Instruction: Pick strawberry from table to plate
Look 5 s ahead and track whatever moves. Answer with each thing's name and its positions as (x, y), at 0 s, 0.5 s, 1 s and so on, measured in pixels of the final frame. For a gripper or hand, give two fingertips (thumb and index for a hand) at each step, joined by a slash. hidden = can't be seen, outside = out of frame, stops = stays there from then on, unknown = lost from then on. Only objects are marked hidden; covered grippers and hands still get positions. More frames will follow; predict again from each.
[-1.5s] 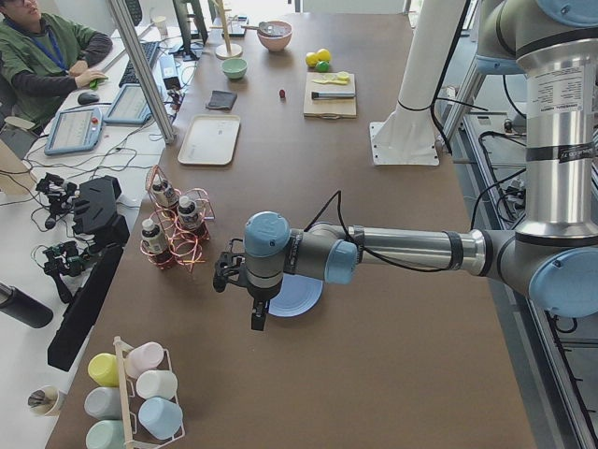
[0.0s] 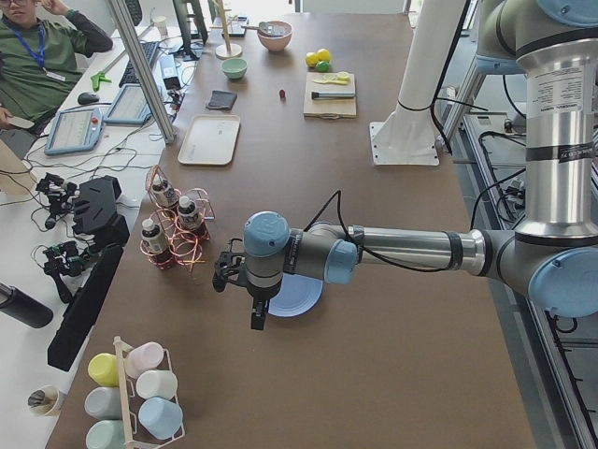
hand on the right: (43, 6)/(38, 1) (43, 7)/(40, 1) (44, 8)/(41, 2) (55, 4)/(52, 1) (54, 5)/(51, 2) (46, 8)/(44, 5) stops
robot's left gripper: (259, 324)/(266, 291) (259, 324)/(266, 291) (259, 324)/(266, 291) (259, 324)/(266, 291) (259, 324)/(266, 291) (259, 324)/(266, 291) (259, 324)/(266, 291) (259, 324)/(266, 291) (255, 322)/(263, 289) (241, 315)/(248, 283) (235, 322)/(243, 289)

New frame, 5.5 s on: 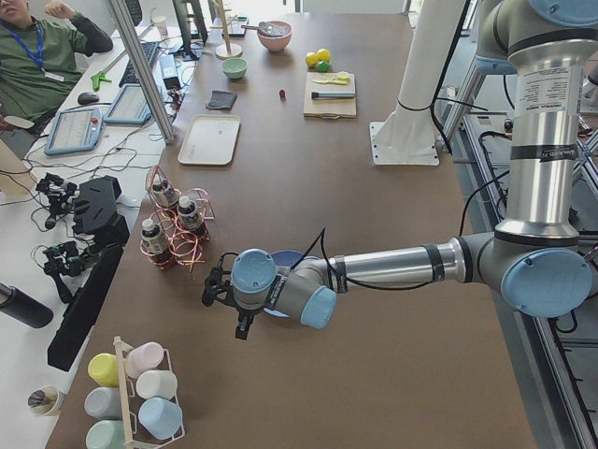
blue plate: (287, 283) (287, 283) (287, 283) (287, 283) (287, 283) (287, 283) (285, 267) (280, 230) (275, 194) (275, 164) (283, 142)
robot's left gripper: (244, 329)/(254, 297) (255, 325)/(262, 294) (266, 325)/(274, 296) (272, 327)/(280, 299) (275, 330)/(283, 302) (282, 326)/(288, 304) (284, 316)/(286, 311) (275, 286)/(275, 284) (260, 234)/(260, 232) (273, 182)/(273, 181) (286, 151)/(286, 150)
robot's right gripper: (284, 9)/(284, 2) (281, 13)/(282, 7) (280, 15)/(281, 9) (279, 15)/(280, 9) (279, 15)/(279, 9) (278, 14)/(278, 8) (278, 14)/(279, 8) (279, 13)/(279, 6) (276, 16)/(276, 9) (274, 32)/(275, 25) (274, 49)/(276, 41)

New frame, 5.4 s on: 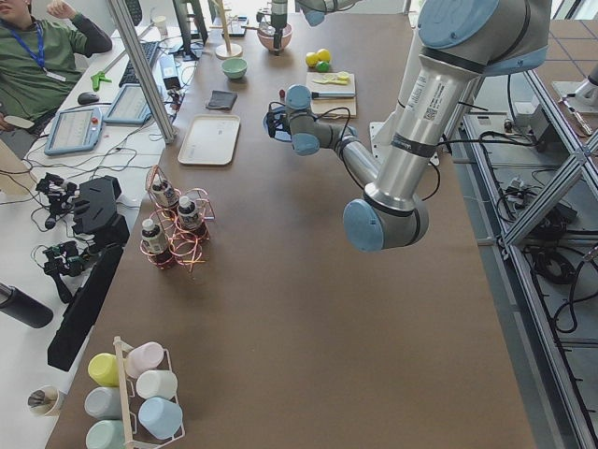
blue plate: (289, 124) (297, 130) (305, 135) stops
robot's left gripper: (294, 145)/(294, 144) (302, 151)/(302, 150) (308, 153)/(308, 152) (309, 154)/(309, 147) (298, 158)/(297, 138) (293, 159)/(293, 139) (293, 159)/(292, 140) (292, 159)/(292, 140) (281, 165)/(282, 144) (264, 184)/(270, 164) (247, 212)/(256, 189)
robot's right gripper: (276, 58)/(278, 51) (278, 70)/(281, 63) (279, 77)/(281, 69) (276, 83)/(279, 74) (274, 91)/(277, 83) (278, 97)/(280, 88) (279, 99)/(280, 90) (279, 97)/(279, 94) (275, 94)/(276, 90) (280, 103)/(280, 100) (290, 120)/(291, 117)

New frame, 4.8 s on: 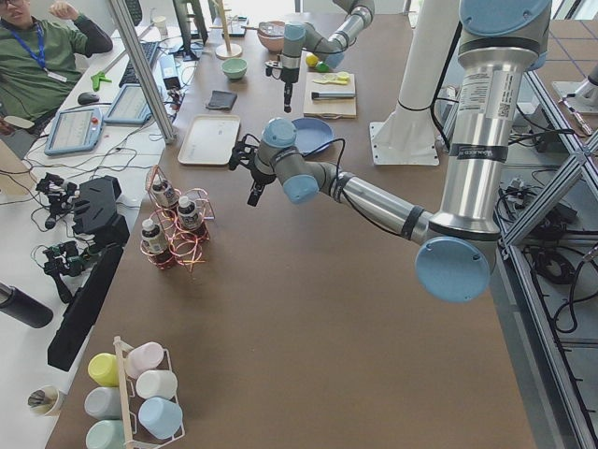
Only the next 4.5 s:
hand on the left: (7, 123)/(15, 128) (7, 123)/(15, 128) (7, 123)/(15, 128) (7, 123)/(15, 128) (7, 123)/(15, 128) (7, 123)/(15, 128) (7, 123)/(15, 128) (8, 118)/(16, 124) (26, 66)/(32, 71) (41, 22)/(45, 25)
hand on the right: (52, 13)/(50, 7) (52, 13)/(50, 8) (52, 13)/(50, 8) (51, 13)/(49, 8) (51, 13)/(49, 8) (50, 13)/(49, 8) (50, 12)/(49, 7) (51, 12)/(49, 7) (57, 21)/(54, 16) (62, 29)/(59, 24)
robot's left gripper: (251, 204)/(260, 182) (245, 231)/(255, 208) (245, 249)/(256, 225) (247, 254)/(257, 230) (248, 258)/(259, 234) (251, 288)/(266, 264) (261, 308)/(275, 281) (261, 312)/(277, 283) (261, 318)/(275, 288) (263, 322)/(277, 291)
robot's right gripper: (285, 113)/(286, 110) (304, 133)/(303, 130) (310, 140)/(310, 136) (309, 140)/(308, 136) (302, 130)/(302, 120) (290, 94)/(290, 84) (281, 49)/(279, 40) (286, 20)/(283, 12) (293, 9)/(291, 2) (292, 7)/(292, 1)

